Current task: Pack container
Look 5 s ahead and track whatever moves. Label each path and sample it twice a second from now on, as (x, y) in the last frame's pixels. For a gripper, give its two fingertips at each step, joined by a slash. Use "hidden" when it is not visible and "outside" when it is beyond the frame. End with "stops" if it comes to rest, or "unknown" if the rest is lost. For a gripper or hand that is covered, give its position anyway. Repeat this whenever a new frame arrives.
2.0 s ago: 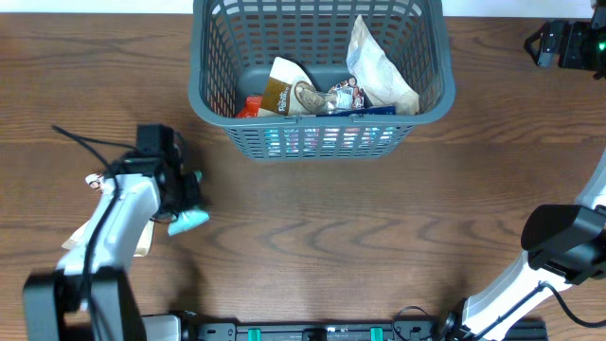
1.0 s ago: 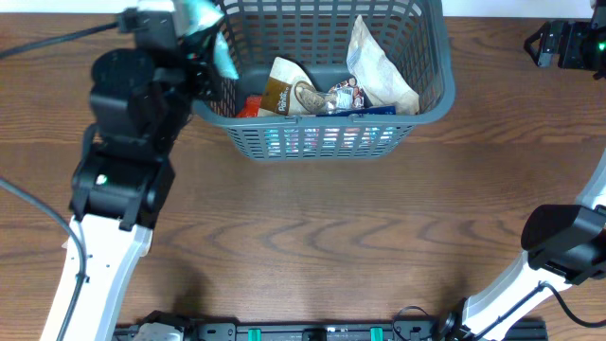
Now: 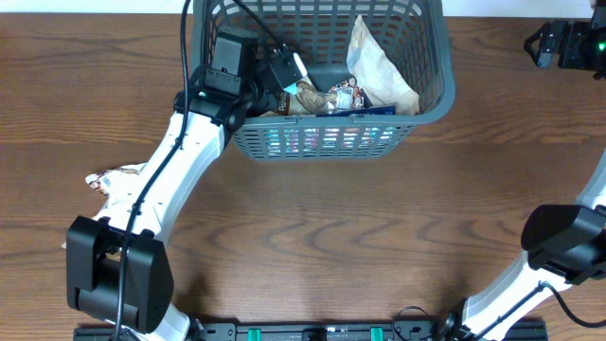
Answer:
cream and brown pouch: (118, 210) (118, 210) (118, 210) (118, 210) (118, 210) (118, 210) (121, 210) (125, 205) (126, 199) (128, 149) (142, 85)
robot's left gripper: (263, 71)/(268, 80) (250, 45)/(278, 88) (130, 48)/(193, 81) (36, 136)/(108, 139) (75, 163)/(126, 169) (93, 183)/(138, 187) (101, 198)/(145, 200) (122, 195)/(156, 198) (138, 196)/(142, 196) (150, 182)/(152, 182) (128, 57)/(130, 57)

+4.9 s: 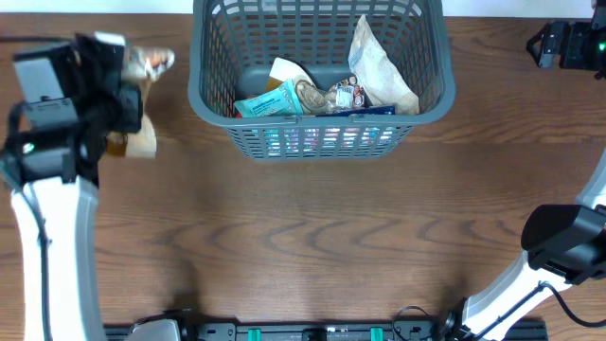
cream and brown pouch: (131, 99) (189, 28) (279, 40) (305, 78) (308, 90) (299, 83) stops
robot's left gripper: (124, 80)/(125, 80) outside (286, 21)/(287, 22) (304, 64)/(304, 65) (303, 60)/(304, 94) (282, 1)/(291, 55) outside (67, 53)/(128, 56) (111, 124)/(164, 123) (124, 151)/(179, 152) (131, 181)/(188, 183)
robot's right gripper: (532, 44)/(585, 47) (532, 45)/(585, 48) (531, 47)/(584, 50) (531, 47)/(584, 50) (530, 47)/(583, 51) (533, 42)/(587, 44) (550, 22)/outside (518, 59)/(572, 66) (503, 90)/(551, 98) (483, 129)/(535, 136) (428, 182)/(477, 177)

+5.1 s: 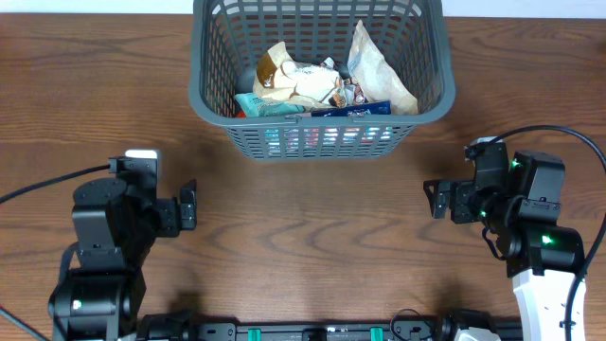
robot's right gripper: (427, 185)/(475, 180) (426, 185)/(474, 181) (442, 180)/(493, 179) (458, 179)/(513, 181) (448, 177)/(511, 170) (430, 185)/(486, 178) (430, 185)/(484, 181) (433, 189)/(485, 190) stops

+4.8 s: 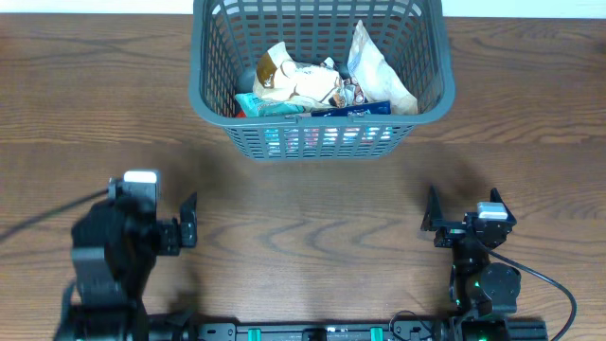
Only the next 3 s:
robot's left gripper: (130, 195)/(188, 197) (133, 178)/(190, 179) (138, 188)/(192, 186) (141, 194)/(193, 192) stops

